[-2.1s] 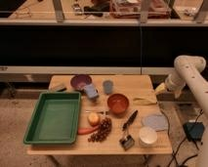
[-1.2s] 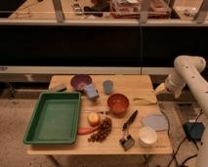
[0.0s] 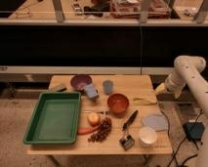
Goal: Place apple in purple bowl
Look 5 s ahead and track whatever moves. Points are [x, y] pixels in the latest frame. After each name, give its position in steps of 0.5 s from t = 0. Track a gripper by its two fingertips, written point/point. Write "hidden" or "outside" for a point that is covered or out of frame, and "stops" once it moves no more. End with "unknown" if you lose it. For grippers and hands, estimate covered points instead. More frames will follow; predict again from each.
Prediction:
robot's right gripper: [174, 97]/[155, 95] [174, 97]/[155, 95] [170, 92]/[151, 93] [153, 86]/[134, 92] [135, 90]/[118, 102] [131, 98]/[114, 112] [130, 98]/[114, 112] [130, 98]/[114, 112] [119, 94]/[103, 110] [97, 94]/[83, 111] [98, 101]/[84, 116]

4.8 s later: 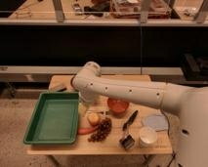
yellow-red apple: [94, 119] [94, 119] [94, 119] [95, 119] [95, 119] [94, 119] [93, 120] [93, 114] [92, 99] [92, 90] [90, 83]
robot's right gripper: [96, 99]/[83, 114] [101, 105]/[87, 118] [99, 108]/[86, 121] [98, 111]/[84, 123] [98, 111]/[84, 124] [99, 114]/[84, 125] [97, 117]/[87, 124] [92, 116]/[91, 117] [92, 100]/[91, 101] [89, 90]/[88, 91] [88, 88]/[87, 89]

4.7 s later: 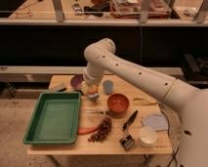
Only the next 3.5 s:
yellow-red apple: [92, 89] [88, 80] [84, 71] [83, 74] [82, 77] [82, 80] [81, 81] [81, 83]
robot's right gripper: [90, 90]/[89, 91] [86, 84]/[85, 85] [84, 72]/[83, 72] [82, 69]/[81, 70] [81, 74]/[80, 75] [84, 76]/[77, 83] [86, 75]/[75, 85] [85, 75]/[74, 85]

